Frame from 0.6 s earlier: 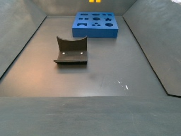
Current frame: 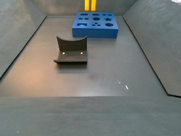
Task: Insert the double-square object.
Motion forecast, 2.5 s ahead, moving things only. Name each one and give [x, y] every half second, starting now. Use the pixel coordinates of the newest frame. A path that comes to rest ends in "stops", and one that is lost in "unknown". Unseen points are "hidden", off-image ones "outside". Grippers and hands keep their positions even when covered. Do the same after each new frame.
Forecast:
yellow double-square peg: [91, 5] [85, 6] [83, 8] stops

